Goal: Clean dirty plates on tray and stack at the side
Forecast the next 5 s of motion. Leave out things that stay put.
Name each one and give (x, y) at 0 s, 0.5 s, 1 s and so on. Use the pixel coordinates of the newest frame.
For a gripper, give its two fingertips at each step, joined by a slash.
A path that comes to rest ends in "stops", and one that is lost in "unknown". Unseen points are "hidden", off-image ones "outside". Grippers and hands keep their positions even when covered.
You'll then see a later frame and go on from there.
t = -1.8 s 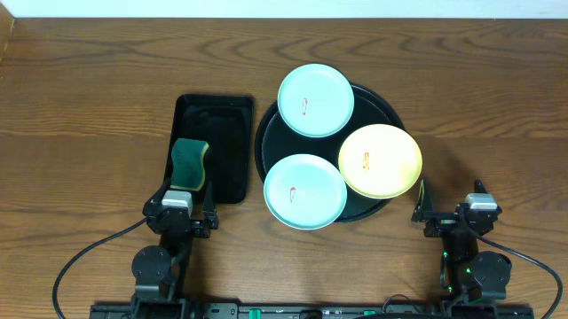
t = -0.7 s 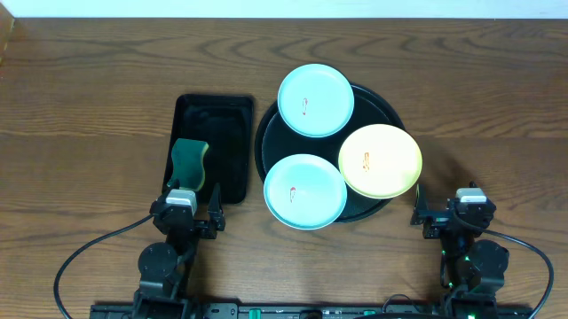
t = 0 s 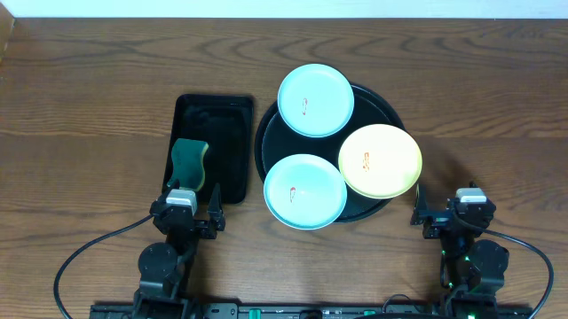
green and yellow sponge: (188, 164) (188, 164) (188, 164) (188, 164) (188, 164) (191, 164) (197, 163) (202, 162) (208, 167) (218, 174) (220, 175)
robot's left gripper: (179, 181)/(217, 185) (179, 181)/(217, 185) (183, 171)/(221, 179) (183, 145)/(224, 154) (205, 132)/(242, 137) (177, 166)/(217, 161) (176, 166)/(202, 164) (184, 166)/(196, 165) (195, 168)/(214, 167) (197, 164)/(220, 166) (202, 169)/(221, 171)
robot's right gripper: (419, 184)/(468, 183) (419, 181)/(461, 186) (411, 176)/(451, 172) (424, 139)/(470, 134) (409, 115)/(450, 117) (356, 146)/(382, 141) (350, 149)/(375, 145) (350, 148)/(375, 144) (349, 147)/(375, 143) stops

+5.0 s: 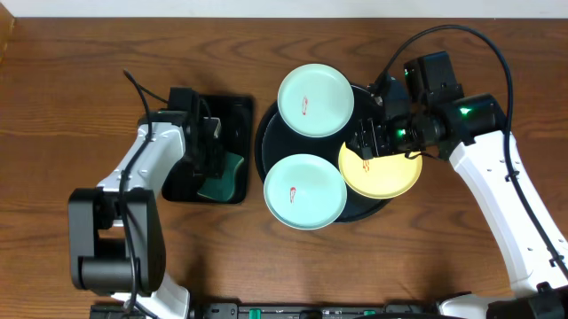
green and yellow sponge: (220, 175) (218, 175) (217, 175) hidden hidden (218, 167) (222, 152) (222, 149) (223, 145) stops
robot's left gripper: (202, 169)/(221, 171) (207, 165)/(232, 170) (202, 169)/(233, 176) (204, 175)/(234, 183) (204, 178)/(234, 185) (204, 170)/(235, 177) (206, 158)/(237, 165) (207, 152)/(238, 159) (207, 140)/(239, 147) (217, 146)/(233, 147) (211, 147)/(234, 147)

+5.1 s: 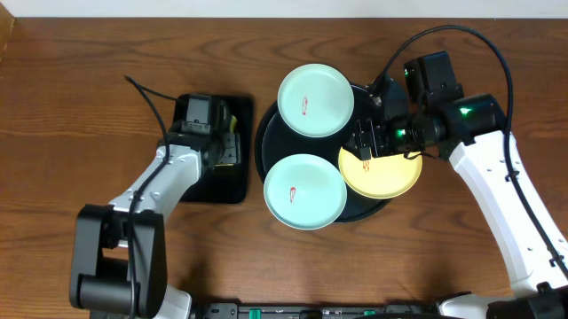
green and yellow sponge: (221, 142) (218, 152) (221, 161) (216, 170) (217, 173) (215, 173) (215, 174) (216, 176) (215, 176) (215, 173) (216, 165)
robot's left gripper: (208, 146)/(235, 147) (206, 138)/(239, 138) (196, 147)/(229, 145) (193, 169)/(225, 157) (198, 170)/(223, 156) (196, 167)/(227, 156) (195, 169)/(228, 161) (198, 170)/(230, 164) (197, 177)/(231, 172) (212, 172)/(219, 171) (215, 155)/(221, 155)

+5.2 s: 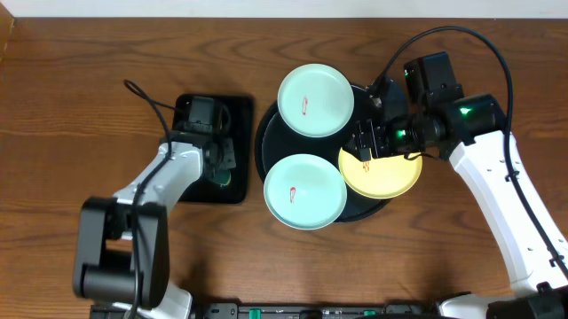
green and yellow sponge: (217, 162) (219, 154) (222, 134) (227, 135) (229, 133) (233, 129) stops
mint green plate: (316, 100) (316, 100) (316, 100) (316, 100) (312, 105) (306, 111) (306, 111) (308, 112) (318, 119) (323, 120) (323, 120)
robot's left gripper: (216, 159)/(222, 158) (216, 155)/(221, 155) (220, 128)/(227, 128) (226, 131)/(232, 130) (230, 129)/(236, 129) (233, 123)/(239, 122) stops
robot's right gripper: (344, 146)/(373, 142) (348, 140)/(377, 135) (347, 110)/(374, 107) (346, 113)/(363, 112) (352, 121)/(352, 121) (345, 119)/(356, 119) (334, 99)/(351, 95) (339, 107)/(341, 106) (358, 118)/(358, 118) (348, 106)/(369, 105) (350, 107)/(363, 104)

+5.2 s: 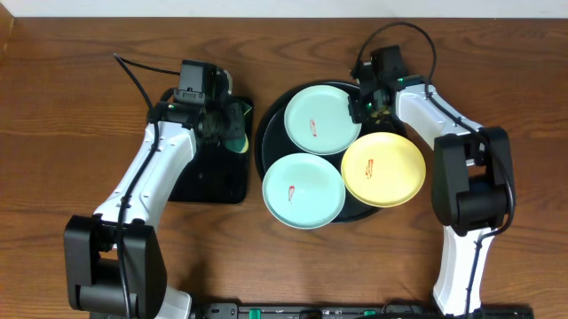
green and yellow sponge: (233, 128) (233, 128) (231, 130) (224, 135) (221, 142) (225, 119) (281, 97) (316, 101) (314, 114) (314, 121) (327, 121)
mint green plate: (304, 191) (296, 185) (290, 181) (291, 182) (291, 182) (291, 181) (290, 181) (290, 182) stops
yellow plate: (383, 169) (378, 176) (374, 181) (375, 180) (375, 180) (375, 180) (374, 181) stops
robot's left gripper: (233, 122)/(239, 122) (233, 123)/(239, 123) (233, 124)/(239, 123) (216, 122)/(222, 122) (219, 140)/(225, 140) (217, 126)/(223, 126) (288, 74)/(294, 74) (324, 111)/(329, 110) (317, 114)/(322, 113) (299, 114)/(304, 115) (328, 114)/(334, 114)
robot's right gripper: (354, 111)/(355, 111) (365, 122)/(365, 122) (365, 114)/(366, 114) (364, 112)/(364, 112) (364, 112)/(364, 112) (364, 112)/(364, 112) (364, 114)/(364, 114) (364, 117)/(364, 117) (361, 119)/(361, 119) stops

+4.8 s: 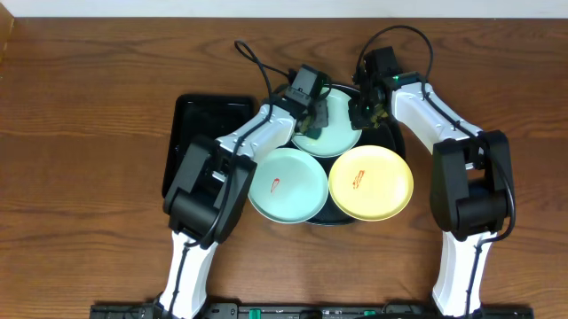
green and yellow sponge: (316, 120) (330, 120) (319, 112) (310, 107) (306, 110) (286, 111) (240, 119) (220, 145) (220, 150) stops
mint green plate: (325, 122) (325, 122) (324, 123) (323, 125) (322, 128) (321, 130) (320, 130) (321, 129) (331, 117) (339, 106) (341, 105)
mint green plate: (288, 185) (288, 186) (287, 186) (288, 189) (291, 194) (293, 199) stops
robot's left gripper: (314, 113)/(319, 113) (328, 114)/(333, 115) (303, 96)/(309, 96) (309, 99)/(314, 99) (302, 107)/(308, 107) (289, 100)/(295, 100) (227, 117)/(233, 116) (218, 144)/(224, 143) (211, 148)/(228, 145) (204, 151)/(233, 146) (201, 151)/(234, 145)
robot's right gripper: (360, 121)/(360, 121) (360, 122)/(360, 122) (360, 125)/(360, 125) (360, 127)/(360, 127) (359, 128)/(359, 128) (358, 129)/(358, 129) (356, 126)/(356, 126) (356, 126)/(356, 126) (364, 111)/(364, 111) (375, 87)/(375, 87) (360, 85)/(360, 85)

